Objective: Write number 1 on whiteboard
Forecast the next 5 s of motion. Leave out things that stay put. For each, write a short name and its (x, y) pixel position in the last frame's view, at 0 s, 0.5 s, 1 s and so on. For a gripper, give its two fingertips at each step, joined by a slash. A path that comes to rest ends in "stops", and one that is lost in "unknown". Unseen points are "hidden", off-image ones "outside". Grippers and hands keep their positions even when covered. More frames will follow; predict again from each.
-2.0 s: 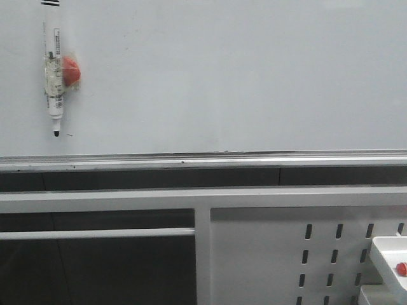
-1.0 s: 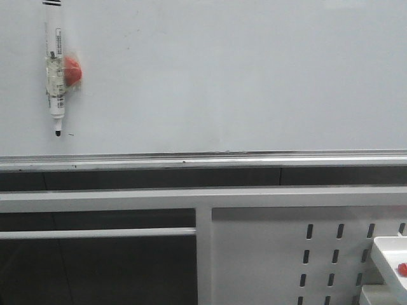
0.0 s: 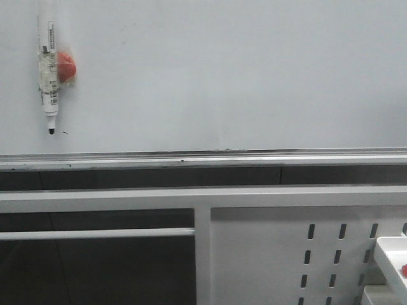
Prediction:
white marker with red magnet: (50, 61) (54, 61) (54, 61) (54, 61) (54, 61) (56, 60) (110, 46) (256, 22) (254, 38) (250, 46) (247, 55)
left gripper: outside outside outside (61, 105)/(6, 79) (71, 79)/(31, 67) (85, 87)/(51, 80) (130, 78)/(93, 71) (257, 77)/(217, 61) (249, 95)/(211, 76) (245, 104)/(207, 83) (242, 113)/(202, 91)
right gripper: outside outside outside outside outside outside outside outside outside (278, 6)/(272, 2) (271, 18)/(275, 6)

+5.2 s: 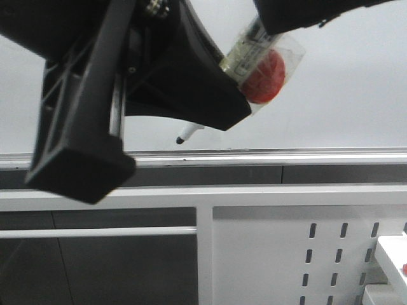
white marker with red magnet: (246, 58) hidden hidden hidden hidden hidden hidden (223, 62) (54, 0) (53, 0) hidden
left gripper: (240, 116)/(200, 94) outside outside outside outside outside outside outside outside (19, 30)/(3, 13) (34, 40)/(29, 10)
right gripper: (268, 22)/(277, 8) outside outside outside outside outside outside (267, 84)/(281, 64) outside outside outside

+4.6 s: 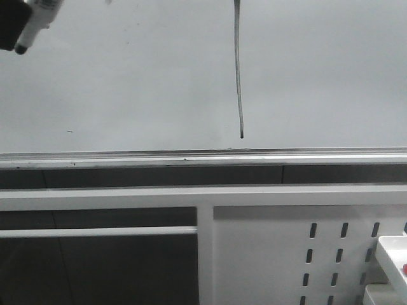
white marker with red magnet: (52, 0) hidden hidden (62, 0) (46, 0) (71, 0) (158, 6) (172, 12) (179, 16) stops
left gripper: (19, 30)/(3, 13) (38, 42)/(35, 10) (43, 37)/(33, 11) (46, 36)/(30, 15) (41, 44)/(25, 22) outside (177, 29)/(143, 33) (193, 42)/(163, 45) (201, 50)/(175, 52) stops

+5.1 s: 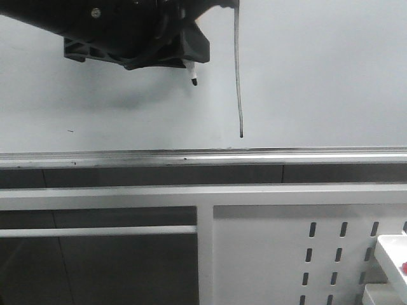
left gripper: (203, 50)/(177, 53) (218, 48)/(177, 61) (215, 55)/(151, 74) outside outside outside outside outside outside outside outside

